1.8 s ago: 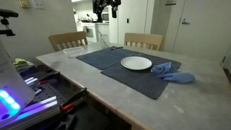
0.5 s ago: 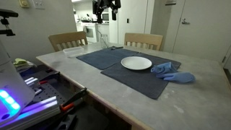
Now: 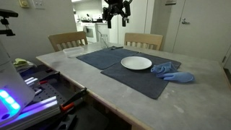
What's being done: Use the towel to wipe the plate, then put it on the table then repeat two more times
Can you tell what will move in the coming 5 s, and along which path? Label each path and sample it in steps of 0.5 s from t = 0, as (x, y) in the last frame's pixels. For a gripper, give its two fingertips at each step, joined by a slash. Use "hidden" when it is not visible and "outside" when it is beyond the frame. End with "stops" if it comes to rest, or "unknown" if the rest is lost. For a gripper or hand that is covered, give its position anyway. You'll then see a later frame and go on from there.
gripper: (124, 26)/(110, 28) (139, 28)/(125, 30) (140, 27)/(126, 30) (149, 29)/(136, 33) (161, 39)/(148, 42) (170, 45)/(157, 46) (179, 52)/(165, 52) (185, 60)/(170, 58) (181, 67)/(168, 61) (175, 67)/(162, 60) (177, 67)/(163, 60)

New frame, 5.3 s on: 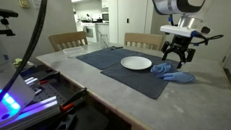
light blue towel: (171, 73) (171, 73) (171, 73) (171, 74) (170, 73) (169, 72) (167, 71) (167, 68) (167, 63) (163, 60) (158, 57)
gripper: (178, 68)/(164, 61) (186, 74)/(169, 67) (185, 79)/(168, 71) (179, 82)/(164, 72) (174, 80)/(161, 70) (169, 78)/(161, 72) (165, 74)/(163, 73) (164, 71)/(163, 70) (165, 65)/(163, 64) (165, 59)/(163, 58) (159, 57)/(157, 56)

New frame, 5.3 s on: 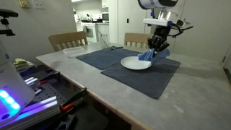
light blue towel: (154, 56) (149, 58) (143, 61) (138, 63) (135, 65) (132, 64) (133, 62) (134, 62) (136, 61) (141, 61) (149, 62)
white plate: (136, 63) (136, 63) (136, 63) (136, 63) (138, 64) (141, 65) stops
gripper: (153, 57)/(152, 57) (145, 60)/(144, 59) (139, 65)/(138, 64) (139, 65)/(138, 64) (133, 69)/(132, 68) (130, 66)/(129, 65) (131, 65)/(130, 64) (133, 63)/(132, 62) (134, 63)/(133, 62) (139, 64)/(138, 63) (149, 65)/(148, 64)

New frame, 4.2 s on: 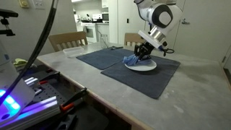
light blue towel: (137, 60) (144, 61) (151, 63) (149, 66) (145, 65) (140, 63) (137, 62) (140, 63) (148, 64) (150, 66) (144, 65)
gripper: (135, 63)/(134, 62) (144, 64)/(143, 64) (150, 66)/(149, 65) (149, 69)/(147, 69) (143, 69)/(141, 68) (138, 66)/(137, 66) (133, 65)/(132, 64) (138, 66)/(137, 65) (149, 67)/(148, 67) (151, 69)/(149, 68) (143, 69)/(142, 68)

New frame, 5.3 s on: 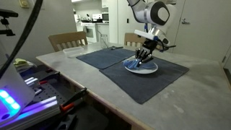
light blue towel: (140, 65) (135, 62) (137, 63) (144, 65) (149, 65) (150, 64) (152, 61) (148, 58) (142, 56) (139, 55) (138, 56)
gripper: (137, 67)/(136, 67) (133, 65)/(132, 64) (135, 66)/(134, 65) (144, 68)/(143, 67) (147, 68)/(146, 68) (149, 67)/(147, 66) (152, 64)/(150, 63) (146, 60)/(145, 60) (141, 58)/(140, 57) (136, 57)/(135, 56) (139, 57)/(134, 52)

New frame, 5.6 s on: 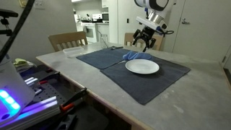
light blue towel: (137, 56) (137, 56) (137, 56) (137, 56) (137, 56) (138, 56) (139, 55) (143, 52) (147, 52) (146, 58) (146, 62)
gripper: (143, 52)/(134, 46) (141, 54)/(131, 48) (139, 58)/(129, 52) (139, 60)/(130, 56) (137, 59)/(133, 57) (137, 58)/(135, 58) (138, 56)/(136, 56) (141, 52)/(139, 51) (149, 51)/(147, 51) (151, 58)/(148, 57) (141, 65)/(140, 64)

